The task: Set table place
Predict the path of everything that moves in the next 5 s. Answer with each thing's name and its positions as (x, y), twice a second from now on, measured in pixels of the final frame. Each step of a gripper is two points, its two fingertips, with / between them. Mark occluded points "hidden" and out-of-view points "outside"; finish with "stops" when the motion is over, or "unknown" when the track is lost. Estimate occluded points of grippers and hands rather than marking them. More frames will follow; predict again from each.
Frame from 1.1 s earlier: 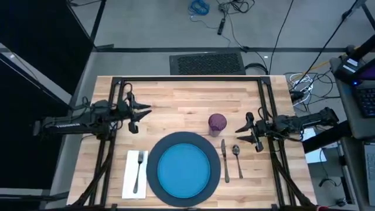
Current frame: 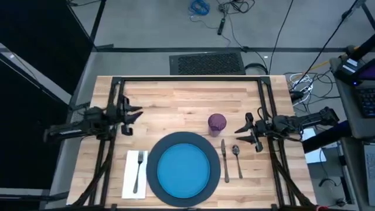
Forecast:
left gripper: (142, 108)/(144, 112) (149, 114)/(149, 119) stops
right gripper: (234, 132)/(236, 138) (234, 132)/(236, 138) (234, 133)/(236, 139) (234, 128)/(234, 134) (233, 124)/(233, 130) (233, 124)/(233, 130) (233, 121)/(233, 127) (233, 121)/(233, 127) (234, 118)/(233, 124) stops

